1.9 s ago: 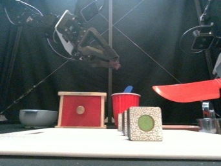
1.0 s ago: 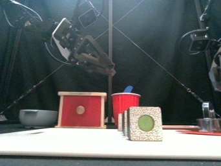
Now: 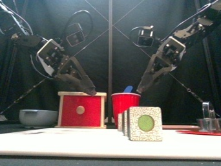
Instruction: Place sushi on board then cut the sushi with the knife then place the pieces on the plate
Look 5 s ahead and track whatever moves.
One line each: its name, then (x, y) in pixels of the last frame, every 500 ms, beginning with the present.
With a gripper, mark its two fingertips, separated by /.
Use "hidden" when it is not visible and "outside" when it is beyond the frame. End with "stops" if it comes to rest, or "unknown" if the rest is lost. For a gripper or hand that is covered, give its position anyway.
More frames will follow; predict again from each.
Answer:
toy sushi piece with red centre: (127, 122) (127, 122) (127, 122) (141, 112) (152, 104) hidden hidden hidden hidden hidden hidden
toy sushi piece with green centre: (133, 123) (133, 123) (133, 123) (133, 123) (133, 123) (133, 123) (133, 123) (133, 123) (132, 123) (137, 120) (159, 105)
robot's left gripper: (90, 84)/(87, 77) (86, 88)/(82, 82) (84, 89)/(80, 83) stops
robot's right gripper: (144, 75)/(141, 84) (127, 94)/(126, 100) (126, 105)/(124, 109) (132, 102)/(131, 105) (149, 96)/(149, 99) (153, 109)/(155, 112) (151, 100)/(151, 105) (142, 88)/(138, 97) (135, 102)/(131, 109) (134, 107)/(132, 111) (158, 92)/(158, 96)

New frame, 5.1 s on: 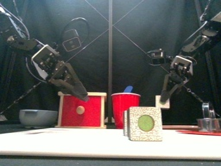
toy sushi piece with green centre: (163, 102) (176, 124) stops
toy sushi piece with red centre: (136, 123) (136, 123) (136, 123) (136, 123) (136, 123) (141, 117) (154, 104) (164, 109) (174, 120) (175, 122) (175, 122)
robot's right gripper: (161, 94)/(162, 98) (170, 105)/(172, 109) (155, 76)/(153, 87) (145, 75)/(141, 90) (137, 89)/(134, 103) (138, 101)/(136, 109) (154, 89)/(154, 96) (160, 99)/(162, 103) (168, 107)/(173, 110) (160, 86)/(159, 95) (155, 68)/(144, 85)

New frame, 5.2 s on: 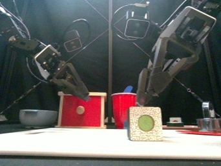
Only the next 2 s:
toy sushi piece with green centre: (145, 124) (143, 123) (152, 105) (178, 104) (190, 119)
robot's right gripper: (151, 75)/(140, 92) (150, 94)/(137, 109) (156, 91)/(150, 100) (175, 94)/(175, 99) (188, 95)/(191, 100)

